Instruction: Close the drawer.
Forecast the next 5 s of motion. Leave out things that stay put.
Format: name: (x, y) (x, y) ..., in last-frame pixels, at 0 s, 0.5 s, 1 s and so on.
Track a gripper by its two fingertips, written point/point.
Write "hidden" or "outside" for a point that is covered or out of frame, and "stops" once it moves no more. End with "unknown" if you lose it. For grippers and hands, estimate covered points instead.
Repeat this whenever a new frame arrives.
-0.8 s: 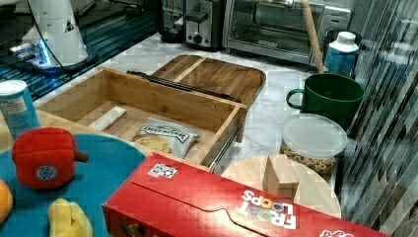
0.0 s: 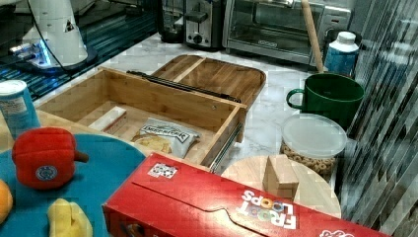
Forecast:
wooden drawer with black handle: (145, 124) (145, 124) (145, 124) (145, 124) (145, 124) (145, 124) (145, 124) (142, 127) (130, 139) (122, 146) (104, 165)
bag of potato chips: (162, 140) (162, 140) (162, 140) (162, 140) (162, 140) (162, 140) (162, 140) (159, 143) (152, 151) hidden hidden
small white and red box: (107, 122) (107, 122) (107, 122) (107, 122) (107, 122) (107, 122) (107, 122) (104, 125) (95, 131) hidden hidden
robot gripper: outside outside outside outside outside (193, 79)/(196, 77) (189, 84)/(192, 82) (183, 91)/(185, 89) (173, 100)/(176, 98) (168, 106)/(170, 104) (153, 121)/(156, 118)

